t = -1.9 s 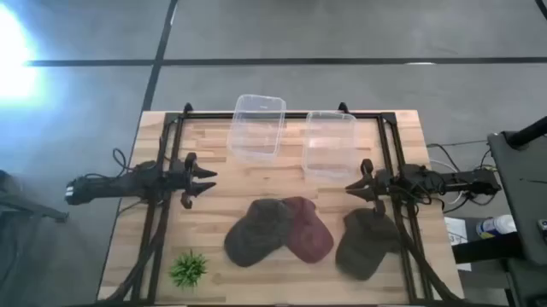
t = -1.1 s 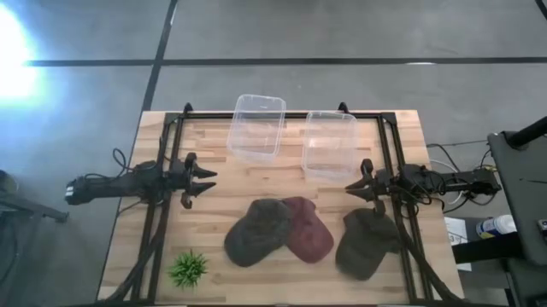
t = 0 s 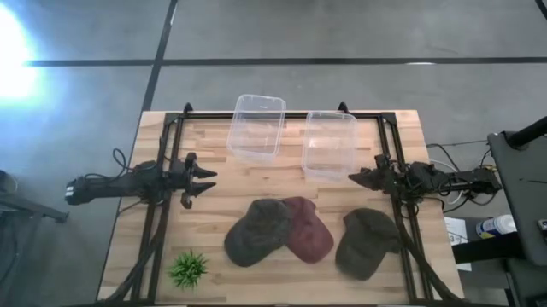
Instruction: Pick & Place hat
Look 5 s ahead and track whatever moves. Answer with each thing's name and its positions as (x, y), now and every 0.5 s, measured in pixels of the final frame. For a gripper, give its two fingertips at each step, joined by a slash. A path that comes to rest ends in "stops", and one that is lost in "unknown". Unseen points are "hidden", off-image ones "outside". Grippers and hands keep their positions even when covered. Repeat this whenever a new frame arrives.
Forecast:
maroon cap: (305, 229) (305, 229) (305, 229) (305, 229) (305, 228) (302, 224) (293, 212) (290, 196) (311, 162) (342, 136) (334, 146)
dark grey cap: (258, 231) (258, 231) (258, 231) (258, 231) (258, 231) (256, 230) (252, 228) (250, 225) (244, 222) (234, 220) (234, 220)
black cap: (366, 242) (366, 242) (366, 242) (366, 242) (366, 238) (364, 231) (360, 217) (357, 209) stops
robot's right gripper: (349, 176)/(348, 176) (344, 167)/(343, 168) (316, 238)/(316, 238) (316, 284)/(322, 285) (317, 259)/(329, 259) (308, 239)/(318, 240) (306, 220)/(310, 220) (307, 215)/(307, 215) (331, 166)/(331, 166) (355, 149)/(355, 149) (345, 150)/(346, 149)

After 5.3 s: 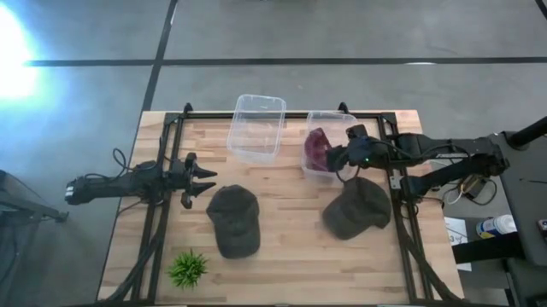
dark grey cap: (234, 220) (234, 220) (234, 220) (234, 220) (233, 219) (232, 220) (235, 225) (252, 198) (262, 157) (262, 127) (259, 133)
robot's left gripper: (216, 175)/(216, 183) (212, 169)/(208, 167) (208, 166)/(203, 165) (212, 213)/(210, 219) (217, 213)/(216, 220) (223, 228)/(222, 234) (240, 232)/(238, 238) (237, 221)/(234, 226) (216, 197)/(209, 202) (222, 189)/(217, 195) (223, 187)/(220, 193)
robot's right gripper: (326, 151)/(332, 150) (317, 185)/(324, 180) (307, 233)/(313, 228) (271, 254)/(277, 252) (244, 266)/(251, 267) (239, 241)/(245, 243) (241, 229)/(247, 228) (260, 201)/(260, 201) (280, 138)/(280, 138) (265, 126)/(266, 125) (267, 152)/(276, 149)

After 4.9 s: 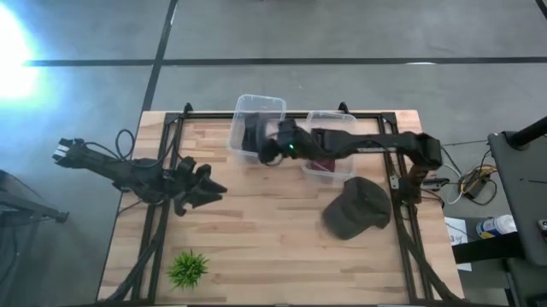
black cap: (356, 208) (356, 208) (350, 210) (323, 209) (283, 205) (264, 207) (261, 210) (258, 213) (255, 215) (256, 189) (257, 155)
robot's left gripper: (223, 188)/(219, 194) (229, 191)/(226, 197) (249, 209)/(249, 215) (245, 234)/(247, 239) (252, 227)/(256, 229) (228, 201)/(233, 203) (224, 201)/(229, 203) (229, 210)/(231, 211) (241, 218)/(241, 218) (224, 167)/(224, 167) (243, 134)/(243, 134)
robot's right gripper: (261, 144)/(269, 142) (321, 204)/(334, 201) (345, 211)/(357, 211) (301, 222)/(309, 223) (283, 206)/(290, 205) (271, 216)/(279, 214) (262, 233)/(270, 232) (261, 235)/(269, 233) (255, 233)/(262, 229) (289, 207)/(298, 202) (299, 201)/(308, 196)

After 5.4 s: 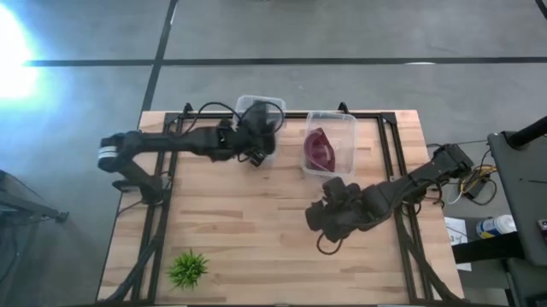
robot's left gripper: (249, 136)/(250, 136) (250, 138)/(253, 140) (252, 178)/(249, 184) (224, 193)/(220, 199) (200, 184)/(197, 189) (197, 189)/(193, 195) (208, 196)/(204, 201) (209, 196)/(206, 201) (210, 188)/(208, 193) (212, 181)/(210, 185) (212, 181)/(210, 186)
robot's right gripper: (312, 204)/(321, 199) (316, 205)/(325, 198) (309, 203)/(309, 191) (330, 188)/(329, 177) (351, 179)/(349, 169) (350, 180)/(349, 171) (350, 197)/(345, 188) (346, 194)/(343, 185) (353, 179)/(350, 170) (360, 163)/(357, 156) (354, 167)/(353, 158)

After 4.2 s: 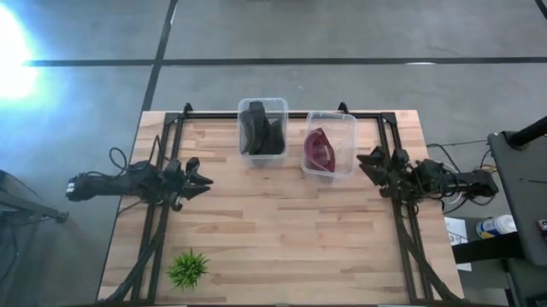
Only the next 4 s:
robot's right gripper: (359, 165)/(357, 158) (357, 165)/(355, 158) (350, 170)/(351, 159) (348, 200)/(345, 189) (348, 200)/(344, 189) (344, 189)/(344, 178) stops

